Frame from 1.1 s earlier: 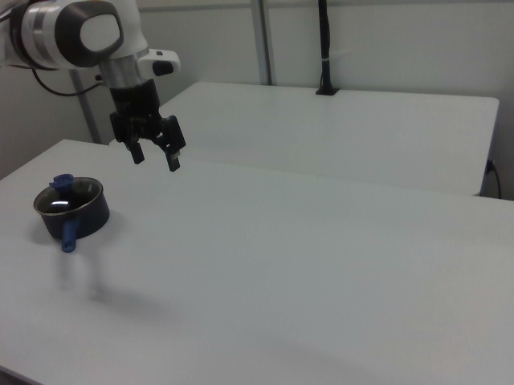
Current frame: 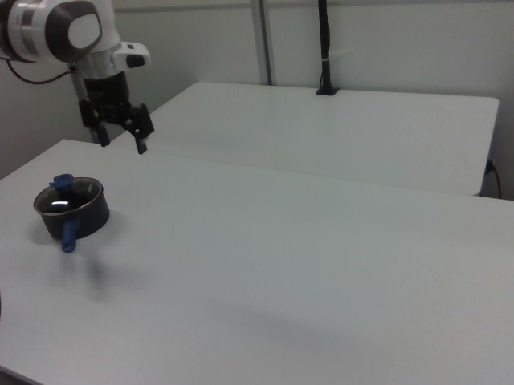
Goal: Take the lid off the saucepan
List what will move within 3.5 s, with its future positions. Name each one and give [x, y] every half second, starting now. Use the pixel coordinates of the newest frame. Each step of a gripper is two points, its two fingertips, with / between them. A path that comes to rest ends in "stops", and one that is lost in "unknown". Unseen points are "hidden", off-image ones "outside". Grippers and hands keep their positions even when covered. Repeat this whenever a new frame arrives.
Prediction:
glass lid with blue knob: [68, 195] [68, 195] [68, 195] [80, 189] [97, 180] [122, 191] [161, 247] [178, 273]
black robot gripper: [105, 144]/[142, 152] [83, 161]/[115, 164] [60, 177]/[88, 176] [64, 177]/[88, 175] [82, 168]/[102, 168] [107, 179]/[125, 181] [147, 232]/[168, 236] [162, 252]/[189, 258]

